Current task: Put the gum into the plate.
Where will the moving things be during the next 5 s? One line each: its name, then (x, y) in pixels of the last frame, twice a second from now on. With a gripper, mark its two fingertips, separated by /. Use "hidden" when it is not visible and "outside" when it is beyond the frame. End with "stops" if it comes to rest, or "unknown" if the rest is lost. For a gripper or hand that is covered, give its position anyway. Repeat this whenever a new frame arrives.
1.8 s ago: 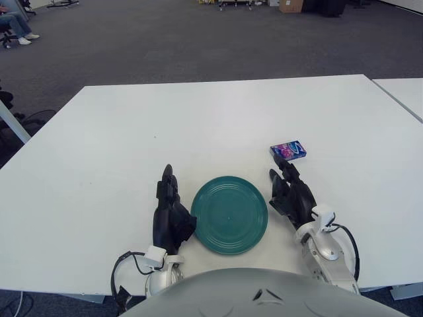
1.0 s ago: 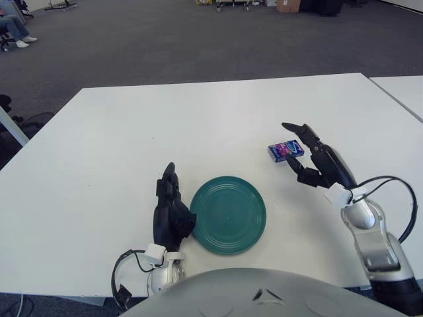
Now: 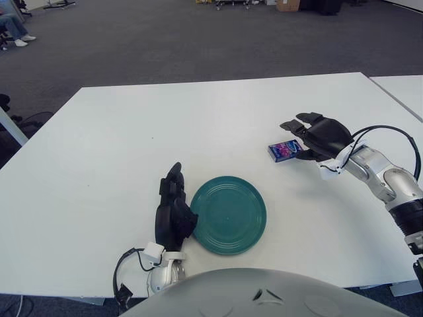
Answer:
blue and pink gum pack: (286, 151) (286, 151) (285, 149) (282, 146) (280, 144) (278, 140) (277, 137) (280, 136) (286, 136) (290, 138) (292, 138)
left gripper: (180, 201)/(179, 162) (182, 202)/(182, 163) (183, 203)/(183, 164) (183, 203)/(183, 164) (183, 203)/(182, 164) (183, 202)/(182, 164) (183, 202)/(182, 164) (183, 199)/(185, 164) stops
right gripper: (294, 155)/(280, 126) (296, 161)/(278, 133) (295, 164)/(274, 136) (290, 164)/(270, 136) (285, 165)/(265, 137) (281, 161)/(264, 134) (278, 157)/(263, 131) (276, 152)/(268, 131) (277, 147)/(276, 132) (277, 146)/(279, 134) (280, 145)/(281, 133)

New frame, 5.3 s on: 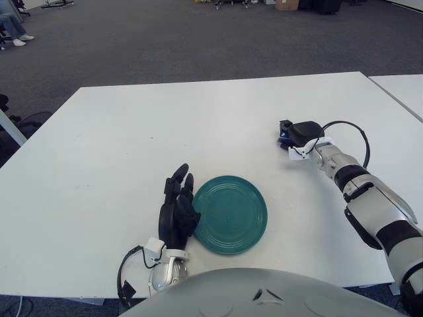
blue and pink gum pack: (293, 137) (286, 126) (281, 126) (268, 145) (255, 164) (239, 188) (233, 198) (227, 207) stops
left gripper: (182, 195)/(186, 164) (181, 195)/(185, 164) (180, 195)/(184, 164) (180, 195)/(184, 164) (180, 195)/(184, 164) (180, 194)/(183, 165) (176, 195)/(182, 165) (173, 196)/(179, 165) (172, 195)/(171, 164) stops
right gripper: (281, 145)/(282, 133) (276, 135)/(275, 122) (272, 135)/(268, 122) (261, 155)/(255, 142) (250, 174)/(241, 161) (235, 199)/(223, 185) (230, 210)/(217, 196) (227, 218)/(212, 204) (233, 220)/(207, 194) (234, 218)/(198, 181) (231, 202)/(198, 164)

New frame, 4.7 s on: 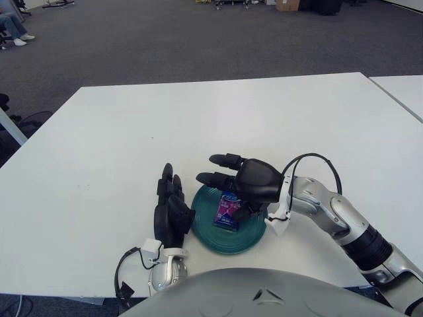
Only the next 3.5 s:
right gripper: (233, 217)/(196, 177) (231, 192)/(200, 155) (250, 177)/(230, 145) (267, 165)/(257, 137) (274, 166)/(269, 139) (282, 170)/(286, 144) (275, 174)/(279, 147) (271, 177)/(274, 149)

